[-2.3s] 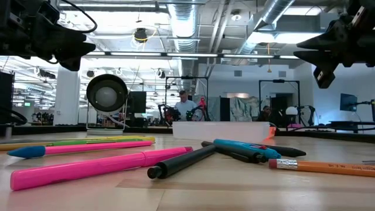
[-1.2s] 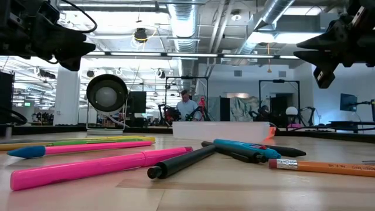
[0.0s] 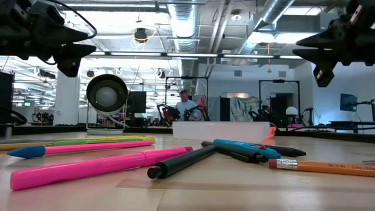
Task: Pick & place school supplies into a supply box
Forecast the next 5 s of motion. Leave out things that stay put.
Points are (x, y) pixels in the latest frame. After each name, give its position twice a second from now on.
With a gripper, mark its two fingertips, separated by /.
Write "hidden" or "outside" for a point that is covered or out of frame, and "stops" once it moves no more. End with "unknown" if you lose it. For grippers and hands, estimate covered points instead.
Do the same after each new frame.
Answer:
yellow pen: (107, 138) (107, 138) (107, 138) (107, 138) (107, 138) (107, 138) (105, 138) (100, 138) (98, 137) (98, 136) (104, 133)
robot's left gripper: (95, 50)/(88, 40) (89, 19)/(78, 10) outside (127, 27)/(120, 19) (115, 85)/(109, 84) (118, 110)/(114, 112) (119, 135)/(114, 140) (122, 134)/(118, 139) (121, 140)/(120, 142) (121, 141)/(120, 141) (125, 137)/(125, 137)
robot's right gripper: (295, 46)/(292, 53) (305, 9)/(299, 16) outside (283, 5)/(279, 10) (271, 34)/(269, 37) (266, 38)/(263, 41) (263, 41)/(261, 44) (263, 41)/(261, 44) (265, 44)/(262, 47) stops

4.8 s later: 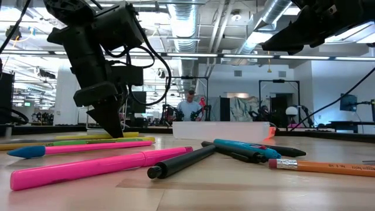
yellow pen: (98, 136) (112, 128) (166, 86) (203, 95) (209, 104) (205, 134) stops
orange pencil with eraser: (331, 168) (331, 168) (331, 168) (331, 168) (331, 168) (331, 168) (331, 168) (331, 168) (331, 168) (331, 169) (332, 179)
robot's left gripper: (121, 140)/(120, 141) (136, 129)/(135, 129) (186, 81)/(186, 82) (218, 87)/(218, 88) (223, 96)/(223, 98) (222, 98)/(223, 103) (202, 113)/(197, 120) (163, 89)/(152, 94) (152, 71)/(146, 76) (156, 66)/(151, 71) (156, 67)/(150, 72)
robot's right gripper: (265, 44)/(262, 47) (265, 44)/(262, 47) (265, 44)/(262, 47) (265, 43)/(262, 46) (275, 40)/(271, 44) (292, 43)/(286, 48) (279, 79)/(274, 81) (356, 116)/(342, 117) outside outside outside

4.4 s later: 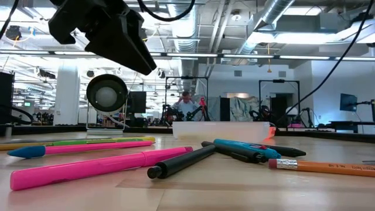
green-handled scissors: (372, 162) hidden hidden hidden hidden hidden hidden (370, 154) stops
orange pencil with eraser: (331, 168) (332, 177) (333, 186) (334, 195) (334, 190) (334, 186) stops
robot's left gripper: (155, 67)/(150, 72) (156, 67)/(151, 72) (155, 67)/(150, 72) (155, 68)/(149, 72) (155, 67)/(150, 72) (154, 69)/(148, 73) (151, 72)/(145, 77) (148, 77)/(142, 82) (148, 77)/(142, 82) (146, 76)/(139, 81) (144, 75)/(136, 80)

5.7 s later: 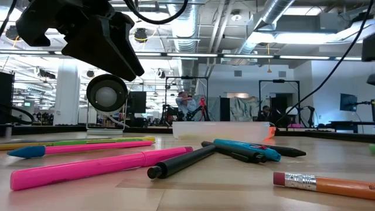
green-handled scissors: (374, 149) (374, 149) (373, 151) (370, 157) (369, 157) (369, 157) (368, 158) (366, 152) (362, 151) (354, 148) (347, 144)

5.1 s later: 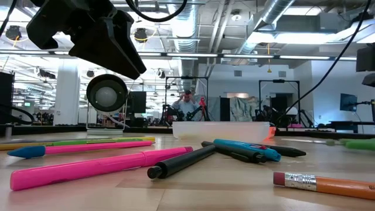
green-handled scissors: (346, 144) (338, 132) (331, 121) (302, 106) (258, 91) (234, 93) (230, 105) (229, 114) (230, 121) (232, 125) (232, 127)
robot's left gripper: (145, 71)/(138, 77) (145, 71)/(138, 77) (145, 71)/(138, 77) (144, 71)/(138, 77) (141, 71)/(134, 76) (136, 67)/(127, 73) stops
robot's right gripper: outside outside outside/(372, 121) (324, 116)/(322, 114) (273, 95)/(274, 94) (240, 96)/(241, 95) (237, 104)/(238, 103) (241, 123)/(241, 122) (245, 123)/(246, 122) (248, 125)/(250, 122) (244, 118)/(246, 115)

